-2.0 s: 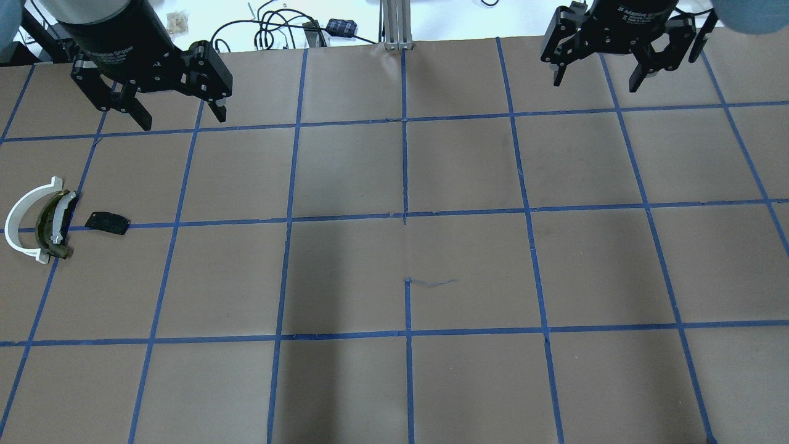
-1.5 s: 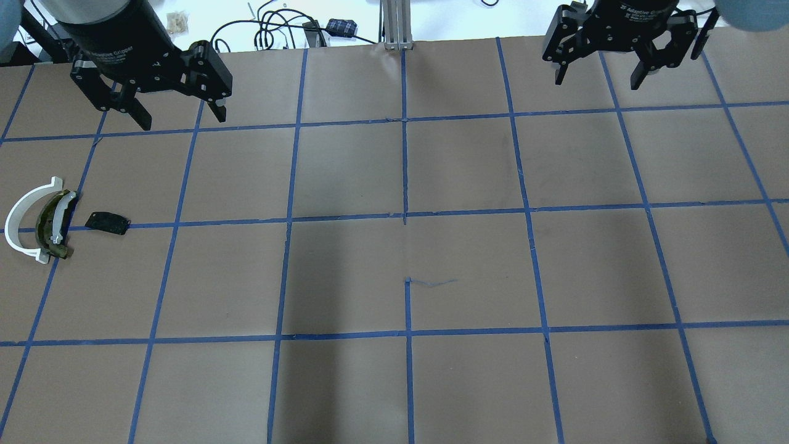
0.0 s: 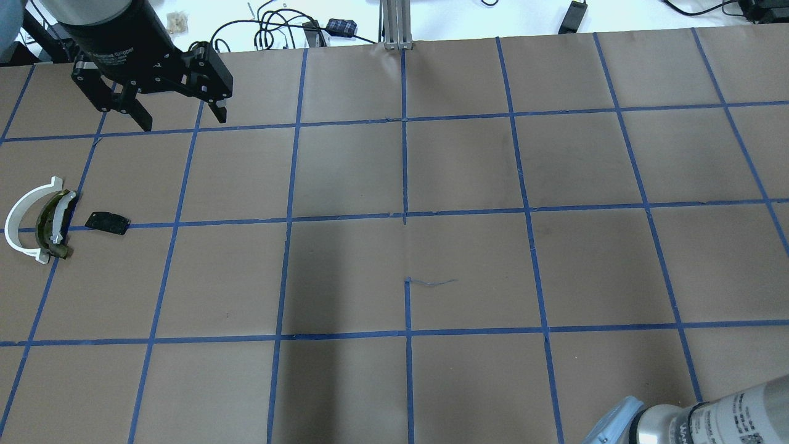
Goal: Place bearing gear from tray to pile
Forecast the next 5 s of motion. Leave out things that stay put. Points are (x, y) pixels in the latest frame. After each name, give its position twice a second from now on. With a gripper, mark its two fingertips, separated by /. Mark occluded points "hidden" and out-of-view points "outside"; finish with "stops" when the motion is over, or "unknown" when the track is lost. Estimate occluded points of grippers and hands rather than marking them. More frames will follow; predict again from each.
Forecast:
small black bearing gear: hidden hidden hidden hidden hidden hidden hidden hidden (718, 116) (557, 123) (453, 157)
robot's right gripper: outside outside outside outside outside outside outside outside (762, 122)/(776, 117) (542, 124)/(557, 122) (437, 167)/(450, 166)

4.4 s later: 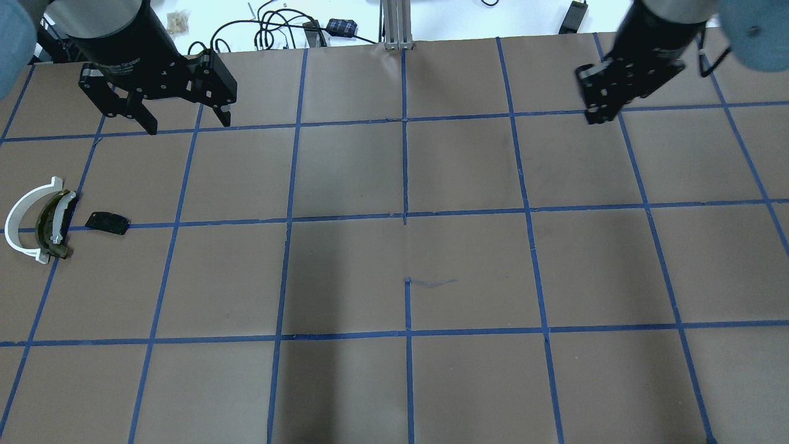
small black bearing gear: (599, 116) (466, 145) (420, 187) (401, 211) (382, 234) (370, 249) (370, 249) (370, 249) (370, 249) (370, 249) hidden
robot's left gripper: (159, 130)/(225, 122) (159, 127)/(226, 120) (159, 134)/(225, 127) (174, 131)/(237, 126) (182, 125)/(243, 119) (230, 175)/(286, 165) (313, 224)/(361, 219) (345, 247)/(390, 244) (354, 252)/(396, 249) (364, 255)/(390, 254) (368, 249)/(382, 248)
robot's right gripper: (592, 120)/(608, 116) (451, 152)/(465, 151) (415, 189)/(428, 188) (403, 178)/(429, 175) (577, 130)/(638, 115) outside outside outside outside outside outside

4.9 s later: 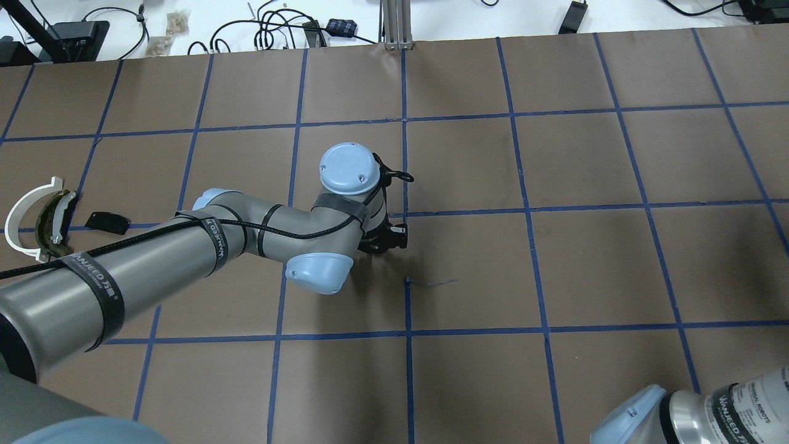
robot's left gripper: (369, 251)/(383, 250) (326, 227)/(341, 226) (190, 222)/(205, 222) (93, 268)/(107, 268) (87, 269)/(101, 269) (97, 263)/(110, 263) (88, 249)/(118, 249) (106, 230)/(137, 229) (141, 215)/(175, 212) (161, 211)/(195, 207) (184, 210)/(217, 204)
robot's right gripper: outside outside outside outside outside outside outside (706, 154)/(711, 143) (531, 151)/(543, 143) (421, 161)/(436, 158) (402, 150)/(440, 149)

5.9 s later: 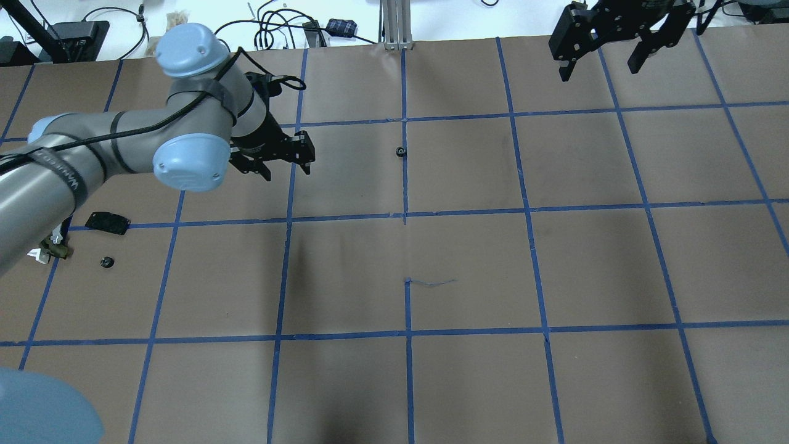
small black bearing gear: (401, 152) (401, 152) (401, 152) (401, 152) (401, 152) (397, 151) (361, 144) (224, 145) (129, 216) (113, 261) (117, 264)
robot's left gripper: (272, 177)/(308, 171) (340, 152)/(378, 145) (381, 157)/(417, 148) (386, 159)/(418, 152) (390, 158)/(417, 152) (396, 157)/(408, 154) (351, 147)/(362, 145) (214, 140)/(225, 140) (123, 223)/(132, 222) (111, 265)/(121, 265) (111, 266)/(121, 266)
robot's right gripper: (564, 77)/(628, 69) (575, 81)/(643, 74) (563, 79)/(631, 80) (528, 67)/(593, 76) (520, 72)/(585, 72) (520, 73)/(584, 72) (518, 74)/(582, 73) (519, 73)/(583, 73) (519, 75)/(583, 74) (518, 78)/(582, 77) (517, 84)/(581, 83)

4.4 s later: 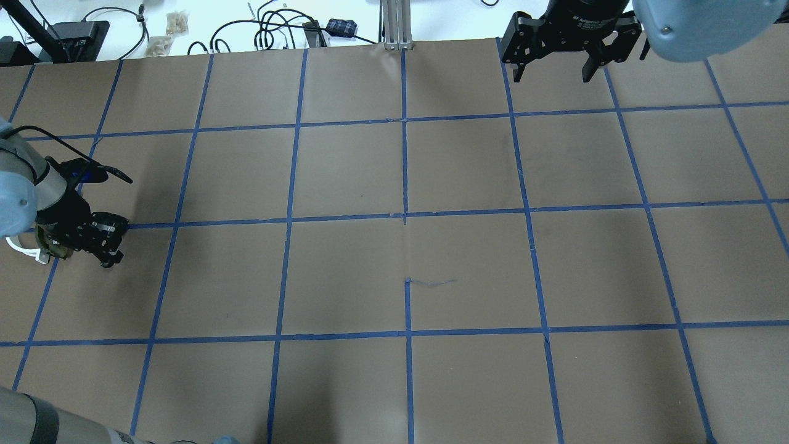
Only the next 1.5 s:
robot's left gripper: (109, 258)/(119, 258) (110, 268)/(121, 268) (107, 259)/(121, 260) (108, 222)/(148, 223)

